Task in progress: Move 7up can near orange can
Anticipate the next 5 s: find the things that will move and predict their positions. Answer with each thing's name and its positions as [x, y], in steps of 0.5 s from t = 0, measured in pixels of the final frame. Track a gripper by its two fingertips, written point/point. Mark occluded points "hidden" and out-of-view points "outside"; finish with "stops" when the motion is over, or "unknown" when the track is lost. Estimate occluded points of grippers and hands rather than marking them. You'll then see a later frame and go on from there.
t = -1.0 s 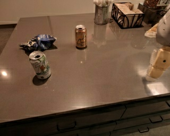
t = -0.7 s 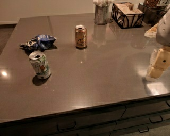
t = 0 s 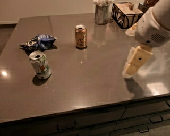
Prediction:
green and white 7up can: [40, 65] [40, 65] [40, 65] [40, 65] [40, 65] [40, 65] [40, 65] [45, 61] [49, 58] [65, 47] [79, 42]
robot gripper with tan fingers: [127, 75]/[127, 33] [98, 76]/[101, 35] [72, 78]/[78, 39] [53, 78]/[61, 42] [40, 78]/[51, 45] [34, 78]/[46, 47] [29, 76]/[42, 49] [34, 67]/[43, 50] [39, 58]/[45, 50] [56, 47]/[61, 40] [70, 41]/[74, 34]

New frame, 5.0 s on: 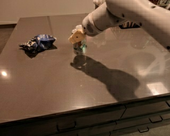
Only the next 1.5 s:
green and white 7up can: [79, 42] [84, 41] [87, 41] [88, 42]
robot gripper with tan fingers: [70, 41]/[74, 34] [77, 40]/[80, 33] [80, 40]/[82, 33] [81, 40]/[84, 33]

